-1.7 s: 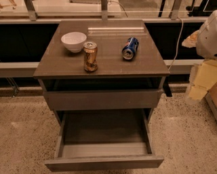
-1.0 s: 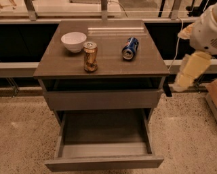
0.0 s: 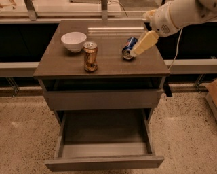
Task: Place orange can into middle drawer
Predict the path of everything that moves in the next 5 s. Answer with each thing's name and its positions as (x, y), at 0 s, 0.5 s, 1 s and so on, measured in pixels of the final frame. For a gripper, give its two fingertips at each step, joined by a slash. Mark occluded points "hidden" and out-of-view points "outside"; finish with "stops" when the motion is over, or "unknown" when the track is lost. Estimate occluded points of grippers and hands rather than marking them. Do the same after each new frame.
orange can: (91, 56) (91, 56) (91, 56) (91, 56) (91, 56) (90, 56) (95, 54) (101, 53) (103, 59) (104, 65) (95, 76)
robot gripper: (133, 54)/(144, 15) (122, 51)/(133, 19) (111, 54)/(120, 23) (99, 58)/(107, 29) (89, 60)/(96, 35) (82, 60)/(86, 42) (87, 54)/(90, 40) (94, 52)/(96, 39) (95, 59)/(97, 45) (97, 65)/(98, 51) (87, 78)/(89, 62)

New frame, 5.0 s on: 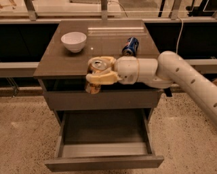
orange can: (95, 76) (88, 99) (89, 109) (93, 113) (96, 116) (98, 118) (100, 123) (102, 128) (102, 130) stops
robot gripper: (87, 78)/(89, 62) (80, 102)/(82, 86) (81, 112)/(83, 97) (84, 116)/(88, 100) (87, 119)/(91, 104) (90, 122)/(93, 108) (93, 127)/(96, 113) (95, 132)/(98, 119) (95, 133)/(98, 121) (96, 137)/(100, 120) (97, 145)/(103, 115)

